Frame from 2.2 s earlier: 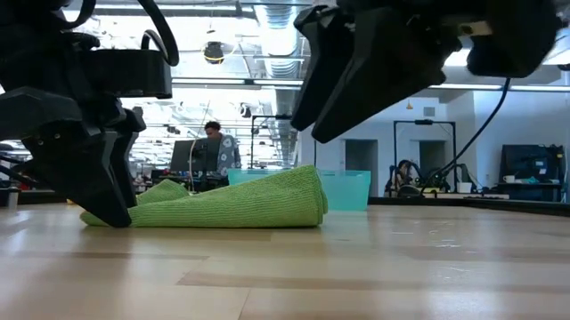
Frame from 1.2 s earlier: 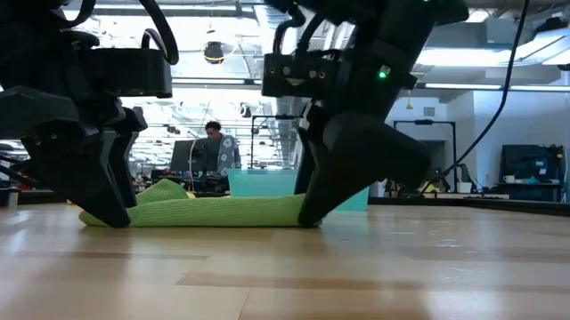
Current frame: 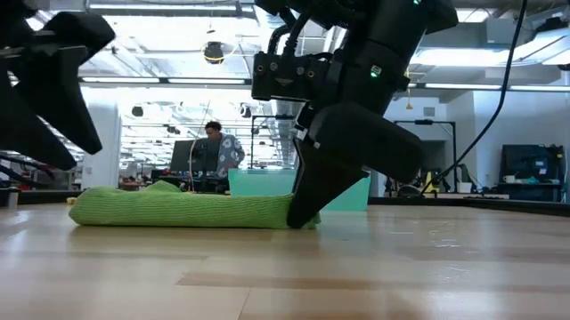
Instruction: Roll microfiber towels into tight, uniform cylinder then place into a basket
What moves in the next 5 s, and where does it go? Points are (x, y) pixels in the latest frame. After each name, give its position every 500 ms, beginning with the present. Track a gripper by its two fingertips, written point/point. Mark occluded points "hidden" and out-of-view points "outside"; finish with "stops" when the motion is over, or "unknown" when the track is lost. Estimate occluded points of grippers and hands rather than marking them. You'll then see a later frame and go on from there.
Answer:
green microfiber towel: (191, 208) (187, 208) (188, 209) (194, 210) (183, 208) (152, 201) (180, 210) (193, 217) (199, 216) (211, 200) (215, 197)
robot's left gripper: (98, 153)/(77, 167) (109, 185)/(89, 200) (122, 210)/(104, 228) (117, 220)/(109, 229) (70, 223)/(69, 224) (11, 173)/(10, 173) (86, 196)/(86, 196) (99, 232)/(99, 232) stops
robot's right gripper: (302, 250)/(301, 247) (298, 249)/(298, 246) (298, 249)/(297, 247) (300, 251)/(299, 249) (279, 241)/(279, 240) (267, 233)/(268, 234) (258, 225)/(260, 227) (288, 250)/(291, 252) (308, 254)/(321, 258) (343, 201)/(347, 205) (238, 151)/(244, 153)

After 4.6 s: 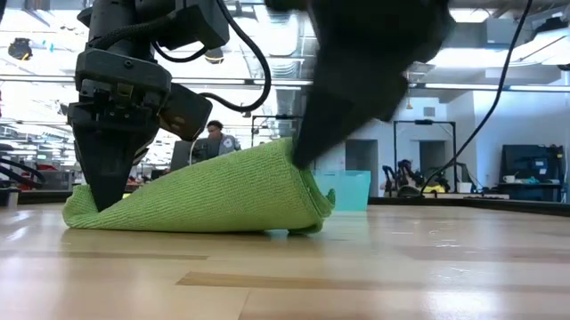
green microfiber towel: (214, 196) (211, 201) (197, 218) (198, 216) (199, 213) (201, 210) (198, 210) (192, 212) (186, 215) (178, 213) (173, 212)
robot's left gripper: (101, 233)/(102, 233) (100, 233)/(100, 233) (100, 233)/(100, 233) (101, 234)/(100, 233) (104, 223)/(95, 220) (110, 167)/(98, 169) (154, 167)/(136, 173) (145, 228)/(130, 236) (110, 243)/(99, 245) (88, 249)/(78, 248) (83, 250)/(72, 249)
robot's right gripper: (295, 164)/(299, 170) (255, 171)/(261, 172) (284, 229)/(289, 228) (294, 235)/(299, 233) (297, 237)/(300, 235) (297, 238)/(300, 235) (294, 237)/(297, 235) (296, 239)/(299, 236) (294, 242)/(301, 236) (300, 240)/(307, 234) (338, 153)/(330, 157)

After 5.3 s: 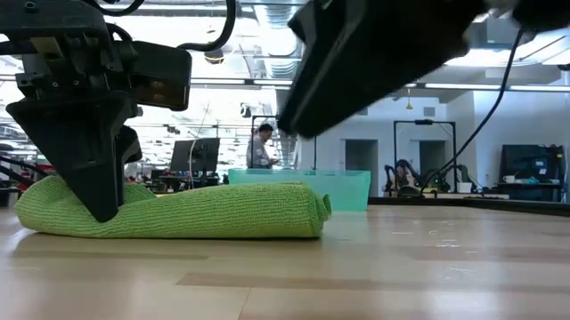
green microfiber towel: (173, 212) (173, 212) (167, 214) (166, 214) (150, 212) (148, 210) (146, 209) (149, 209) (151, 210) (157, 211) (135, 213)
robot's left gripper: (84, 249)/(74, 248) (85, 249)/(75, 248) (86, 249)/(75, 248) (96, 240)/(82, 241) (84, 197)/(61, 204) (27, 145)/outside (32, 156)/outside (68, 204)/(8, 239) (78, 191)/(34, 221) (87, 222)/(63, 245) (32, 227)/(28, 228)
robot's right gripper: (296, 131)/(281, 127) (300, 172)/(275, 155) (293, 233)/(274, 205) (280, 240)/(278, 223) (268, 257)/(268, 254) (264, 258)/(265, 255) (264, 258)/(265, 254) (264, 259)/(265, 255) (264, 259)/(265, 255) (265, 263)/(266, 259) (246, 275)/(247, 271)

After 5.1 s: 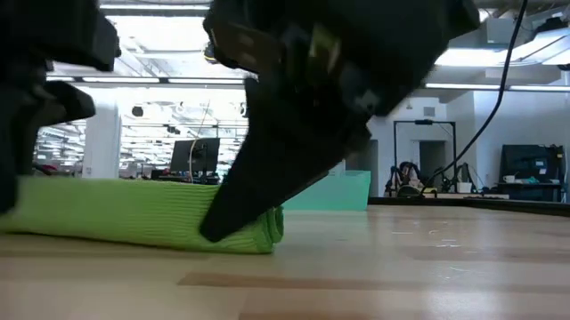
green microfiber towel: (129, 213) (131, 206) (139, 205) (149, 212) (140, 209) (118, 199) (114, 196) (105, 208) (99, 215) (97, 215) (96, 207)
robot's left gripper: outside outside (60, 203)/(60, 202) (53, 231)/(53, 230) (51, 231)/(51, 230) (8, 228)/(9, 227) (8, 228)/(8, 227) (8, 228)/(8, 227) (10, 228)/(10, 227) (11, 229)/(4, 220) (52, 160)/(39, 147)
robot's right gripper: (231, 272)/(233, 269) (162, 179)/(170, 188) (207, 216)/(212, 220) (232, 232)/(239, 235) (248, 236)/(274, 246) (309, 202)/(321, 211) (154, 88)/(172, 98) (158, 185)/(175, 186) (172, 240)/(188, 236) (176, 245)/(192, 240) (179, 248)/(194, 243)

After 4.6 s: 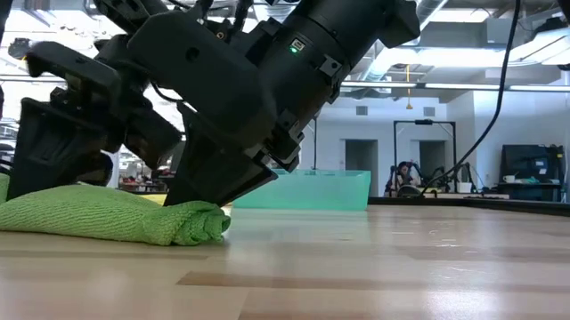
robot's left gripper: (17, 222)/(9, 212) (51, 138)/(36, 123) (50, 54)/(17, 27) outside outside (53, 68)/(24, 51) (56, 134)/(24, 108) (45, 195)/(10, 180) (56, 225)/(30, 224) (34, 223)/(31, 223) (22, 225)/(18, 224)
robot's right gripper: (176, 245)/(191, 241) (181, 250)/(196, 244) (185, 251)/(199, 246) (185, 251)/(199, 246) (185, 251)/(199, 246) (185, 252)/(200, 246) (185, 251)/(200, 246) (185, 251)/(200, 246) (187, 252)/(201, 247) (187, 252)/(201, 247) (173, 248)/(202, 241)

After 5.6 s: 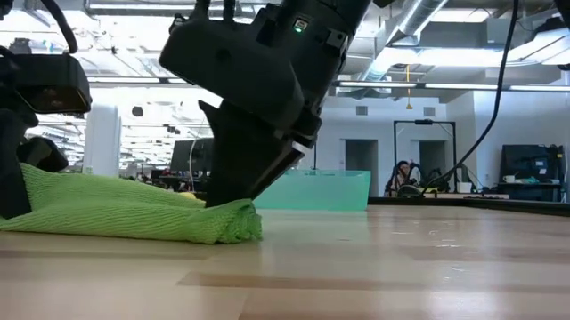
green microfiber towel: (110, 208) (114, 206) (114, 204) (114, 204) (113, 204) (113, 204) (113, 204) (112, 204) (115, 205) (147, 199) (189, 190)
robot's left gripper: (15, 227)/(12, 226) (13, 229)/(11, 227) (13, 228)/(11, 227) (12, 230)/(10, 228) (11, 229)/(9, 227) (9, 230)/(7, 228) (11, 229)/(9, 227) (13, 229)/(11, 227) (19, 227)/(17, 225) (72, 212)/(71, 210) (148, 183)/(148, 182)
robot's right gripper: (213, 222)/(232, 215) (245, 202)/(255, 195) (286, 162)/(292, 154) (387, 142)/(391, 135) (328, 126)/(336, 137) (257, 112)/(278, 146) (224, 153)/(252, 185) (186, 197)/(220, 228) (191, 228)/(215, 244) (218, 229)/(220, 231) (261, 163)/(263, 165)

